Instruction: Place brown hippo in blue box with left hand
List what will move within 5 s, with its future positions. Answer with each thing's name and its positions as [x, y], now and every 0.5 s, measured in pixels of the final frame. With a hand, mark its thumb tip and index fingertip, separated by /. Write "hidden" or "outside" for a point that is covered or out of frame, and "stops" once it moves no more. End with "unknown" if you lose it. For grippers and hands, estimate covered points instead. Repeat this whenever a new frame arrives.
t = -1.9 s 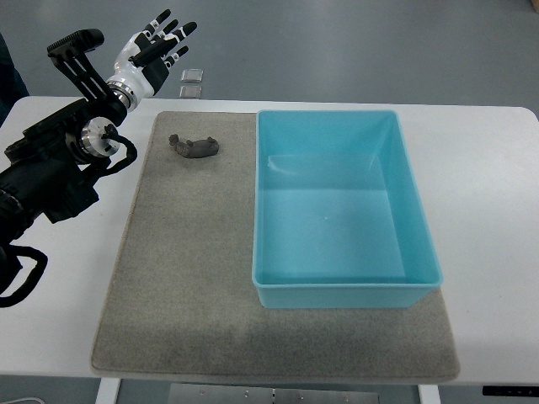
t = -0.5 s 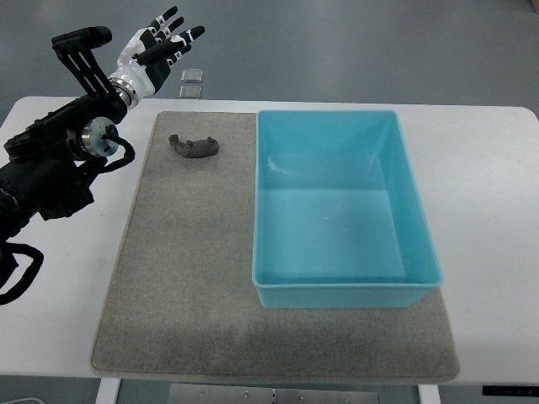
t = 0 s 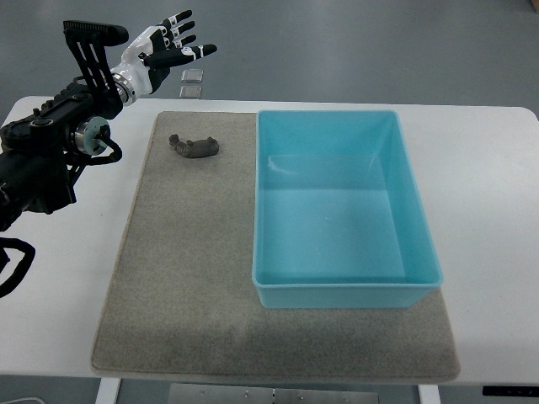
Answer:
brown toy hippo: [195, 147] [195, 147] [195, 147] [188, 147] [175, 145] [179, 142] [179, 142] [182, 141] [187, 139] [193, 137] [199, 127]
black and white robot hand: [216, 48]/[191, 12] [232, 94]/[220, 45] [224, 130]/[227, 78] [219, 152]/[234, 98] [218, 153]/[239, 98] [191, 159]/[215, 109] [172, 158]/[195, 109] [174, 158]/[193, 116] [176, 149]/[188, 118] [178, 141]/[183, 120] [184, 130]/[185, 108]

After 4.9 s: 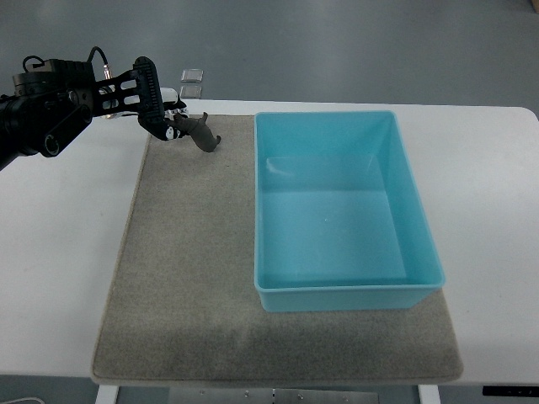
brown toy hippo: [198, 131] [202, 112] [216, 92] [258, 77] [301, 93] [324, 124] [346, 181] [355, 201] stops
black and white robot hand: [183, 134]/[184, 112] [186, 116]/[187, 94] [200, 97]/[202, 75] [240, 81]/[244, 59] [283, 94]/[290, 73] [305, 122]/[314, 101] [314, 150]/[342, 113] [292, 135]/[322, 88] [241, 88]/[249, 33] [209, 57]/[193, 0] [205, 52]/[173, 8]

